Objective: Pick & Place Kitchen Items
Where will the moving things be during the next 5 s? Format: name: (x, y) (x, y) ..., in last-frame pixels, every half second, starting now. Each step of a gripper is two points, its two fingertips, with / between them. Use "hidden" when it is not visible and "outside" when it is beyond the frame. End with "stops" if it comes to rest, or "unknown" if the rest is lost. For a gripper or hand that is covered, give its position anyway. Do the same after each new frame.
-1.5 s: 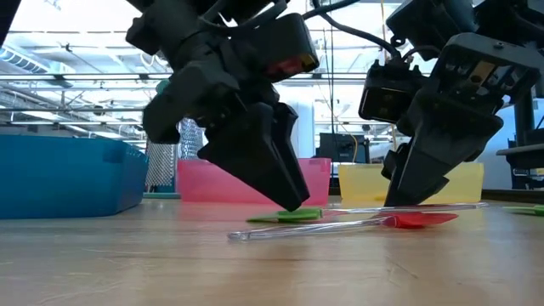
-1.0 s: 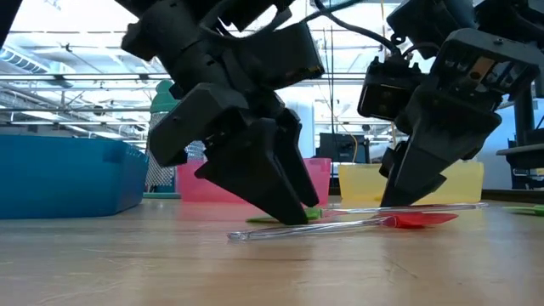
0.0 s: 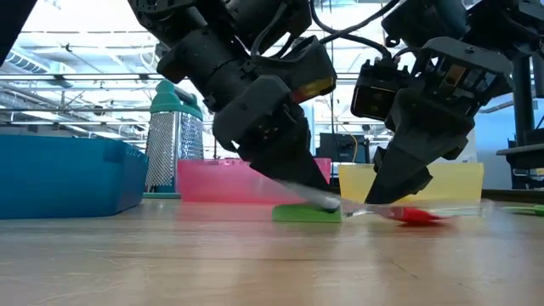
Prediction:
green spatula with clear handle: (374, 211) (380, 210) (387, 210) (394, 161) (402, 111) (406, 116) (407, 156) (409, 185) (410, 195) stops
red spatula with clear handle: (360, 207) (361, 217) (362, 228) stops
robot's left gripper: (327, 214)/(327, 216) (338, 201)/(339, 204) (340, 196)/(342, 198) (347, 141)/(350, 140) (347, 80)/(349, 75) (348, 83)/(351, 78) (349, 82)/(352, 76) (351, 77)/(356, 70) (350, 78)/(356, 69) (347, 90)/(356, 75) (352, 191)/(378, 180)
robot's right gripper: (379, 181)/(371, 200) (389, 197)/(383, 210) (387, 210)/(387, 210) (384, 203)/(384, 203) (377, 130)/(377, 130) (397, 88)/(398, 87) (403, 144)/(403, 144) (402, 167)/(403, 166) (393, 161)/(398, 159) (357, 105)/(359, 108) (359, 89)/(354, 97)

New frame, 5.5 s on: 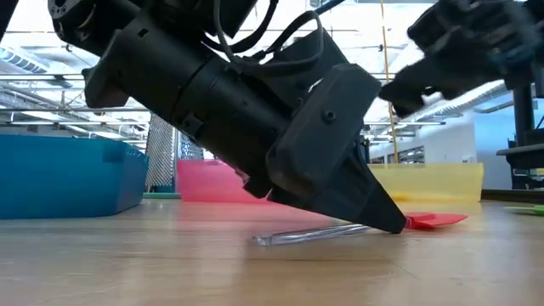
red spatula with clear handle: (363, 228) (371, 223) (371, 220) (393, 219) (376, 219) (365, 211) (360, 205) (360, 202) (355, 159) (378, 110) (389, 135)
robot's left gripper: (347, 240)/(375, 252) (347, 242)/(365, 253) (349, 242)/(366, 249) (345, 244)/(364, 248) (342, 259)/(361, 262) (345, 259)/(364, 261) (359, 244)/(377, 247) (369, 229)/(378, 229) (348, 120)/(361, 106) (339, 52)/(349, 30) (339, 41)/(350, 15)
robot's right gripper: (386, 74)/(371, 87) (445, 138)/(413, 148) (433, 226)/(392, 222) (476, 272)/(437, 252) (497, 249)/(469, 239) (479, 250)/(464, 243) (447, 229)/(445, 228) (437, 212)/(435, 212) (416, 169)/(415, 169) (408, 98)/(408, 98) (418, 121)/(419, 121)

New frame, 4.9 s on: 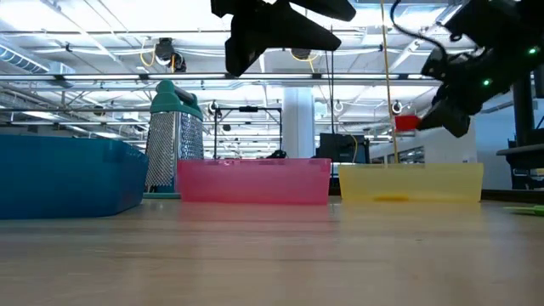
red spatula with clear handle: (387, 127) (398, 166) (408, 195) stops
robot's left gripper: (339, 43)/(350, 17) (338, 42)/(349, 18) (337, 42)/(348, 18) (337, 44)/(348, 20) (337, 44)/(347, 21) (337, 43)/(347, 22) (337, 43)/(347, 22) (337, 43)/(347, 21) (337, 43)/(347, 21) (336, 46)/(345, 25) (334, 50)/(344, 29)
robot's right gripper: (417, 113)/(418, 113) (427, 150)/(428, 149) (428, 163)/(429, 160) (414, 144)/(421, 140) (405, 98)/(408, 108) outside/(428, 8) outside outside/(402, 8) outside outside (524, 124)/(520, 127)

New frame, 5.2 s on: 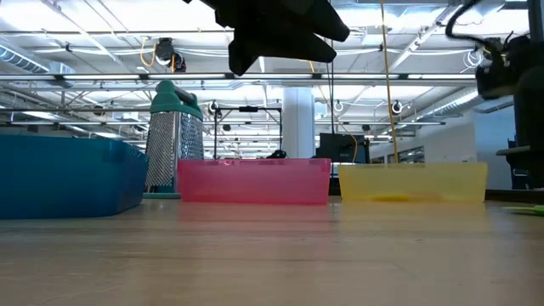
green spatula with clear handle: (531, 210) (530, 209) (528, 209) (527, 208) (495, 177) (463, 145) (436, 123) (425, 139) (414, 155) (414, 184) (415, 194)
robot's left gripper: (334, 53)/(344, 34) (335, 56)/(345, 38) (335, 56)/(345, 38) (335, 56)/(345, 37) (335, 56)/(345, 37) (336, 54)/(347, 34) (340, 46)/(352, 27) (338, 49)/(350, 31) (338, 49)/(350, 31) (338, 49)/(350, 30) (319, 37)/(330, 20)
robot's right gripper: (530, 159)/(533, 160) (527, 196)/(537, 199) (528, 202)/(534, 206) (533, 203)/(531, 205) (510, 190)/(508, 191) (412, 94)/(412, 94) (398, 104)/(398, 103) (403, 142)/(403, 141) (375, 128)/(376, 127) (383, 156)/(385, 153) (375, 135)/(380, 131)

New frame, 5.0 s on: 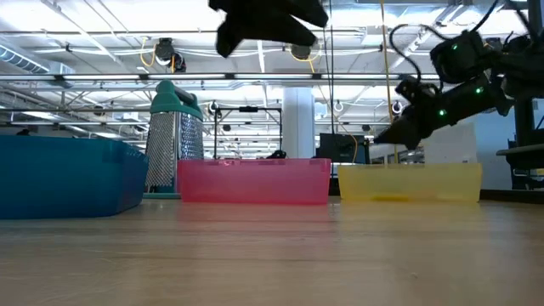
robot's left gripper: (319, 37)/(330, 20) outside outside outside (101, 22)/(99, 15) (96, 23)/(83, 10) (109, 17)/(97, 7) (124, 42)/(116, 34) (133, 59)/(126, 52) (135, 77)/(127, 70) (136, 83)/(130, 75)
robot's right gripper: (375, 135)/(380, 131) (375, 48)/(374, 51) outside outside (413, 37)/(413, 37) (415, 35)/(415, 35) (415, 34)/(415, 34) (421, 31)/(421, 31) (429, 31)/(429, 31) (429, 43)/(429, 43) (422, 58)/(422, 58)

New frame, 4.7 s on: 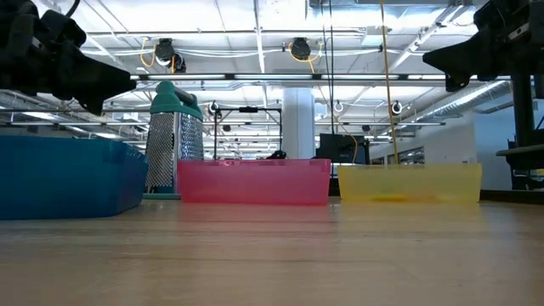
robot's right gripper: (429, 49)/(429, 49) (421, 64)/(421, 64) (420, 82)/(420, 82) stops

